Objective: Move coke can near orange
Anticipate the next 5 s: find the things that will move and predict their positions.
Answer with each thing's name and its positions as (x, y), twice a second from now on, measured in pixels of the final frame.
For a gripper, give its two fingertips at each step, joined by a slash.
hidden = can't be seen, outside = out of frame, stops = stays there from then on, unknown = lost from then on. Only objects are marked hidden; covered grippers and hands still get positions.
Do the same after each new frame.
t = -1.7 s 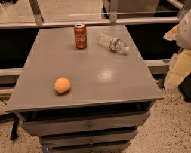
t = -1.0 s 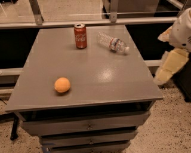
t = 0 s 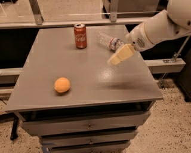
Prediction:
robot gripper: (109, 63)/(126, 36) (101, 57)/(120, 32) (94, 55)/(115, 31) (89, 56)/(109, 31) (83, 55)/(103, 30) (77, 53)/(98, 29) (75, 50)/(95, 27) (74, 47)/(92, 25) (70, 47)/(88, 25) (71, 43)/(82, 28) (74, 39)/(81, 28)

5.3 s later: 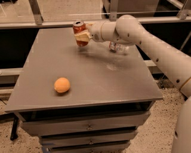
red coke can: (81, 33) (83, 33) (84, 33) (88, 44) (93, 55) (94, 63) (88, 68) (86, 71) (85, 73) (84, 71) (83, 71)
robot gripper: (76, 36)/(82, 26) (78, 37)/(84, 26) (78, 38)/(85, 26) (83, 48)/(90, 37) (87, 58)/(94, 48) (88, 66)/(95, 56) (82, 71)/(89, 60) (80, 75)/(87, 62) (78, 77)/(85, 63) (77, 76)/(85, 62) (83, 77)/(93, 57)

